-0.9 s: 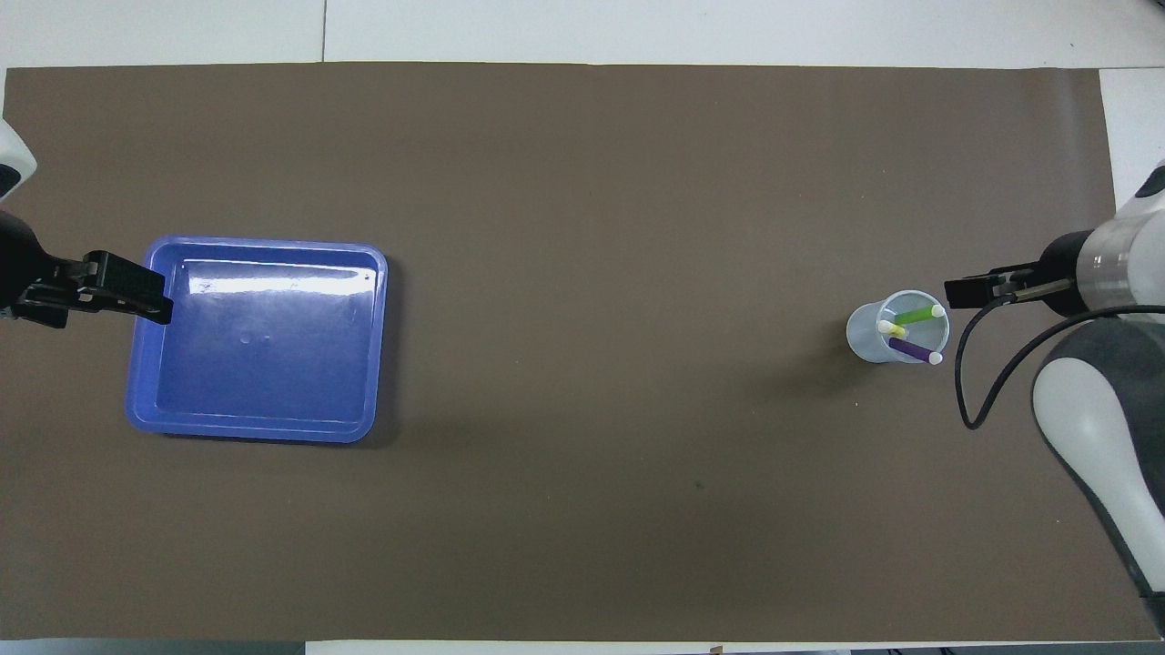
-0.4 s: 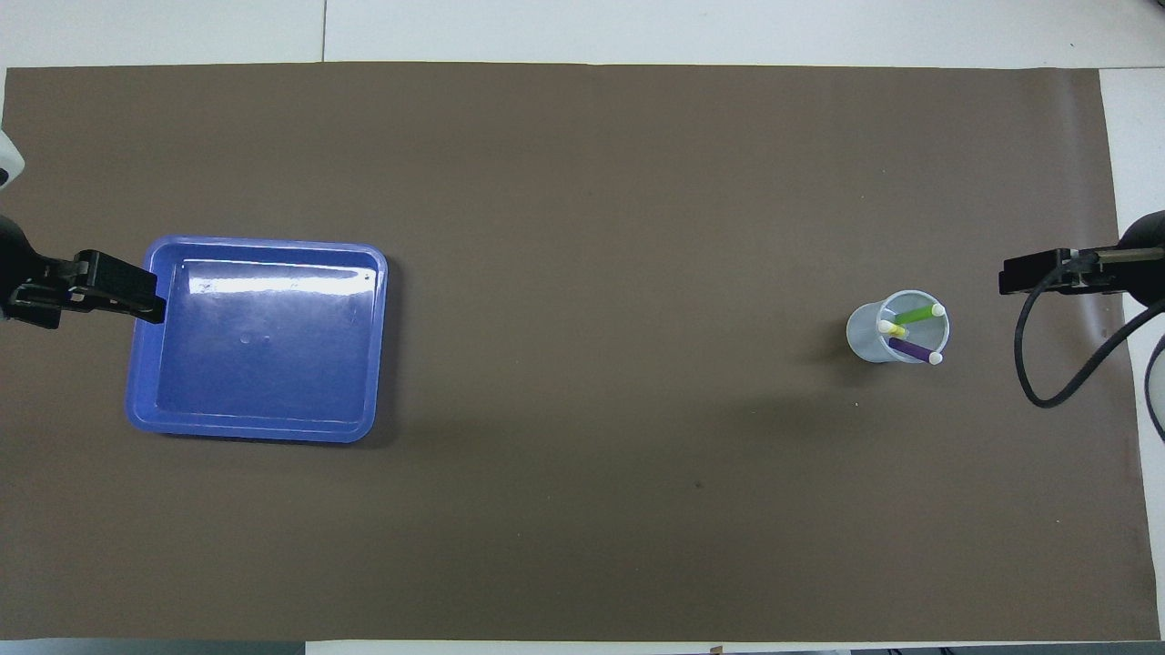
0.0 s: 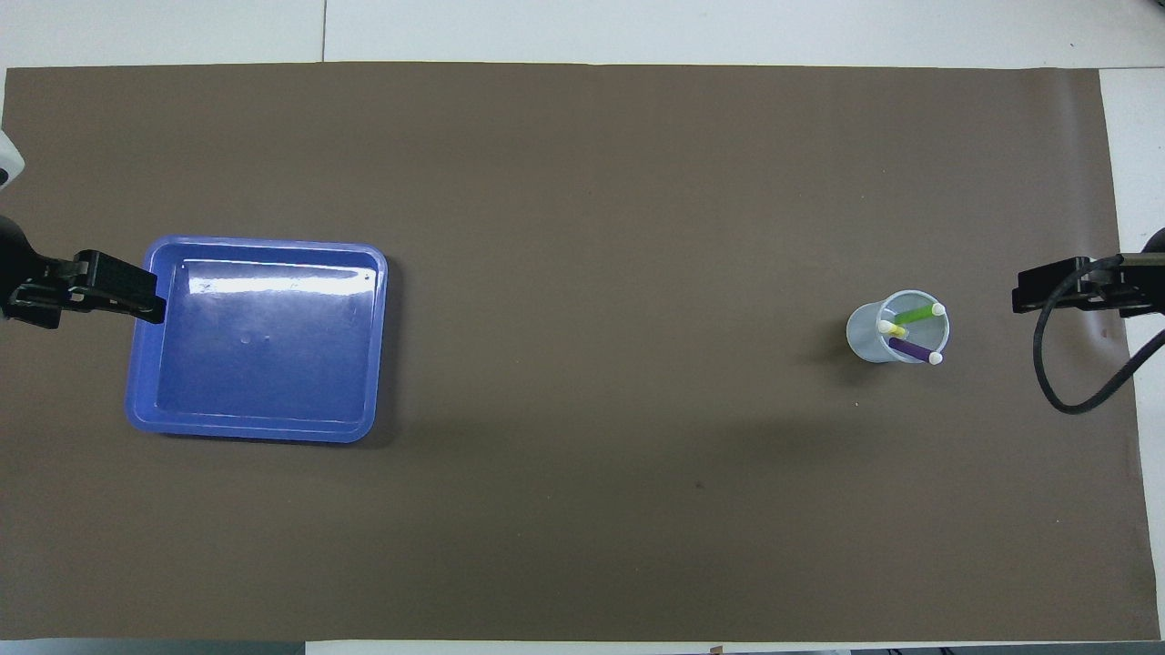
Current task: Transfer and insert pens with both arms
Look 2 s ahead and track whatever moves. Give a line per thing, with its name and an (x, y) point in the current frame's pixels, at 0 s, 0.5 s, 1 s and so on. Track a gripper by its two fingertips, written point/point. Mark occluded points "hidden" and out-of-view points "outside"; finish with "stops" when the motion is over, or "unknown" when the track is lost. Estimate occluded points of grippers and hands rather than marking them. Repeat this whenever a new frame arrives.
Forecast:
robot's right gripper: (1122, 303)/(1021, 300) (1121, 315)/(1020, 311) (1114, 312)/(1012, 310) (1101, 314)/(999, 308) (1099, 314)/(998, 308)

